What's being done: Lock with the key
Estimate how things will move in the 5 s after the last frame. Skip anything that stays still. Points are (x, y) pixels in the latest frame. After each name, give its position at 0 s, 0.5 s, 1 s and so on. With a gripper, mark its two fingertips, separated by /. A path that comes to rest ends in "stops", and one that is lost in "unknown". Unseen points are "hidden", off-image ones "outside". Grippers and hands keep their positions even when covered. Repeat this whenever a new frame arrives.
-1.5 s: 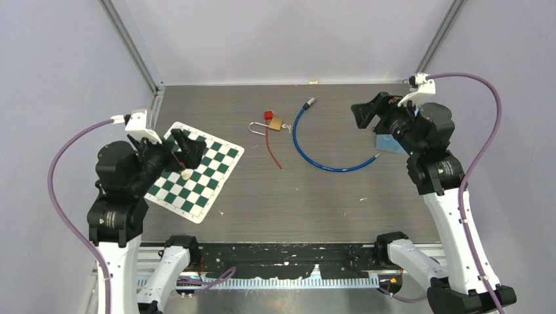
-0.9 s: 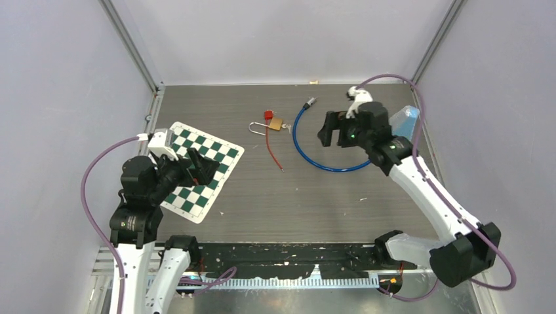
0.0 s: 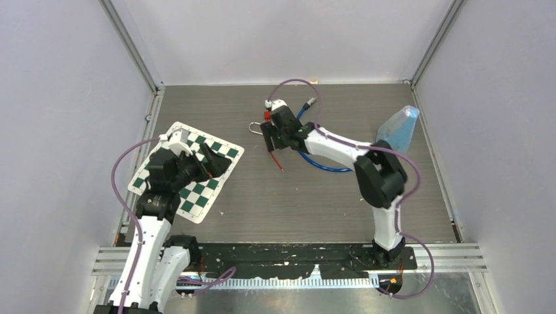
brass padlock: (268, 127) (268, 127) (268, 127) (268, 127) (266, 127) (259, 130) (252, 134) stops
small silver keys: hidden hidden (287, 128) (287, 128) (285, 128) (277, 135) (262, 148) stops
red cable lock: (271, 139) (271, 139) (271, 139) (271, 139) (270, 139) (264, 141) (254, 145) stops
robot's left gripper: (210, 164)/(230, 159) (213, 154)/(231, 145) (236, 128)/(247, 116) (240, 123)/(252, 112) (238, 124)/(250, 114) (231, 126)/(245, 116) (223, 136)/(239, 127) (205, 134)/(223, 123) (199, 135)/(217, 123) (198, 137)/(216, 124) (202, 138)/(220, 127)
robot's right gripper: (270, 144)/(286, 138) (273, 128)/(290, 119) (272, 124)/(289, 119) (269, 113)/(285, 111) (267, 119)/(281, 120) (263, 129)/(275, 129) (255, 149)/(270, 143) (252, 140)/(270, 134) (251, 141)/(268, 136) (255, 142)/(270, 137) (257, 142)/(269, 138)

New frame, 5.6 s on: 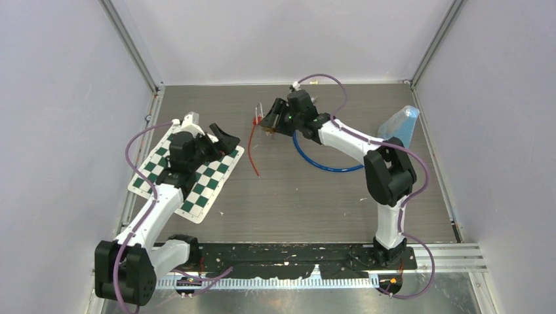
brass padlock: (264, 121) (260, 114) (262, 111) (264, 111) (265, 113) (265, 113) (269, 112) (265, 114) (265, 121) (275, 134) (281, 141)
robot's left gripper: (222, 145)/(238, 139) (242, 132)/(260, 134) (253, 121)/(273, 126) (257, 117)/(275, 120) (261, 116)/(274, 118) (261, 116)/(273, 118) (267, 117)/(270, 118) (263, 124)/(266, 124) (254, 118)/(257, 119) (270, 136)/(272, 137) (275, 139)/(276, 141)
robot's right gripper: (261, 126)/(273, 130) (258, 117)/(266, 127) (261, 115)/(267, 127) (264, 115)/(269, 128) (264, 117)/(270, 130) (264, 115)/(268, 128) (264, 116)/(268, 130) (266, 112)/(270, 133) (287, 114)/(300, 122) (287, 141)/(299, 135) (290, 143)/(293, 141)

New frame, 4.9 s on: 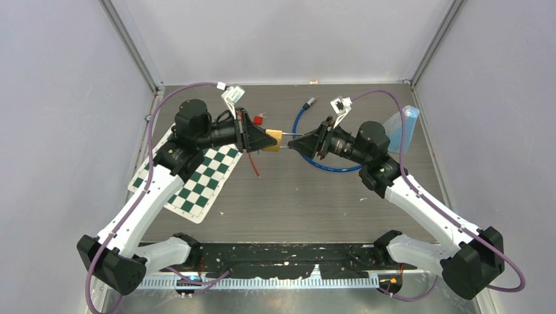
brass padlock: (281, 141) (281, 141) (283, 141) (285, 141) (285, 141) (283, 144) (282, 144) (281, 141) (282, 146) (284, 159) (284, 163)
robot's left gripper: (275, 138)/(276, 139) (276, 139)/(277, 141) (280, 138)/(281, 140) (283, 138)/(284, 139) (283, 139)/(284, 141) (283, 145)/(285, 146) (283, 146)/(285, 147) (286, 138)/(287, 140) (288, 147)/(289, 149) (290, 172)/(294, 180) (280, 170)/(284, 180)

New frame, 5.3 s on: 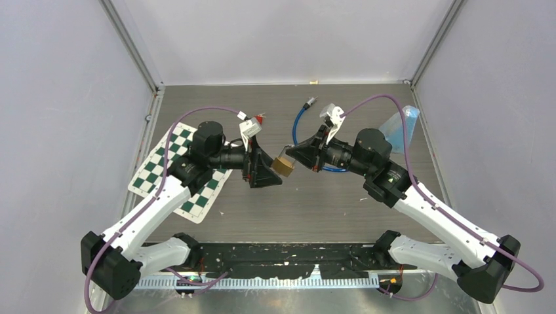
brass padlock: (284, 162) (285, 169) (281, 171) (274, 165) (272, 154) (269, 139) (267, 124) (268, 126) (270, 130) (269, 133) (266, 133)
small silver keys: hidden (273, 185) (270, 190) (265, 184) (263, 177) (265, 163) (267, 150) (271, 155) (275, 165) (276, 167) (274, 161)
robot's left gripper: (276, 166)/(282, 180) (276, 154)/(282, 173) (281, 168)/(281, 178) (281, 173)/(281, 175) (278, 160)/(279, 161) (276, 141)/(277, 143) (276, 127)/(277, 128) (275, 126)/(276, 128) (278, 132)/(279, 134) (279, 141)/(280, 142) (277, 149)/(278, 151)
robot's right gripper: (288, 149)/(289, 148) (286, 157)/(286, 156) (282, 158)/(282, 157) (275, 152)/(275, 151) (274, 151)/(283, 131) (273, 161)/(281, 143) (260, 158)/(262, 148) (260, 152)/(260, 149) (264, 156)/(264, 155) (266, 164)/(266, 163) (267, 169)/(267, 168)

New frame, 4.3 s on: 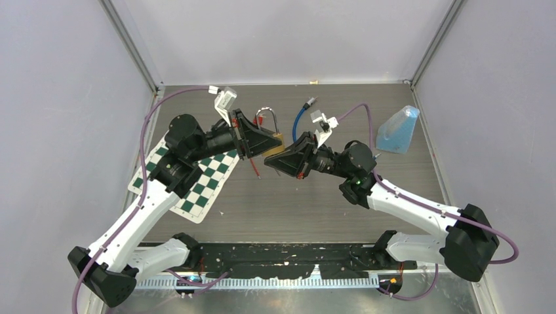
brass padlock: (270, 133) (267, 133) (264, 134) (263, 136) (261, 138) (260, 140) (264, 152) (279, 181) (297, 200) (310, 207) (310, 208)
small silver keys: (277, 169) (275, 163) (272, 157) hidden hidden hidden hidden hidden hidden hidden hidden
robot's left gripper: (279, 136)/(280, 138) (278, 149)/(279, 151) (274, 138)/(275, 140) (274, 139)/(275, 141) (273, 142)/(274, 144) (269, 146)/(269, 148) (268, 143)/(269, 144) (280, 197)/(282, 197) (300, 206)/(302, 206) (311, 212)/(318, 212) (301, 197)/(314, 199)
robot's right gripper: (265, 161)/(265, 160) (268, 169)/(268, 169) (268, 184)/(270, 172) (266, 171)/(270, 155) (264, 162)/(265, 159) (270, 184)/(270, 180) (279, 174)/(281, 172) (302, 174)/(306, 173) (317, 199)/(321, 199) (321, 206)/(327, 207) (321, 197)/(336, 200)

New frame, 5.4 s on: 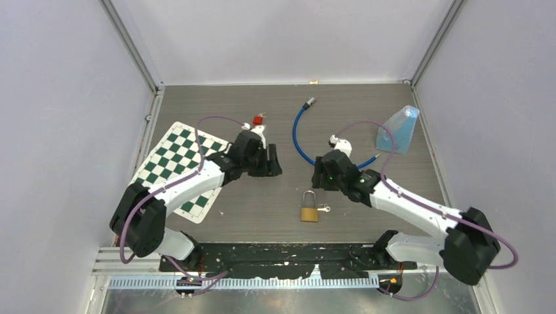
red cable lock: (254, 145) (254, 145) (254, 145) (255, 148) (256, 152) (256, 154) (256, 154) (260, 160) (273, 176) stops
robot's left gripper: (268, 171)/(282, 171) (221, 160)/(239, 157) (195, 161)/(222, 155) (190, 161)/(217, 155) (204, 167)/(229, 161) (210, 168)/(235, 162) (205, 166)/(229, 160) (205, 166)/(230, 159) (218, 162)/(239, 156) (216, 153)/(237, 146) (214, 152)/(235, 144)
robot's right gripper: (313, 180)/(329, 181) (259, 172)/(271, 167) (256, 176)/(262, 173) (257, 176)/(258, 176) (280, 192)/(280, 192) (258, 183)/(271, 176) (257, 183)/(262, 180) (267, 186)/(267, 186) (284, 202)/(284, 202) (261, 170)/(278, 163) (265, 157)/(279, 155)

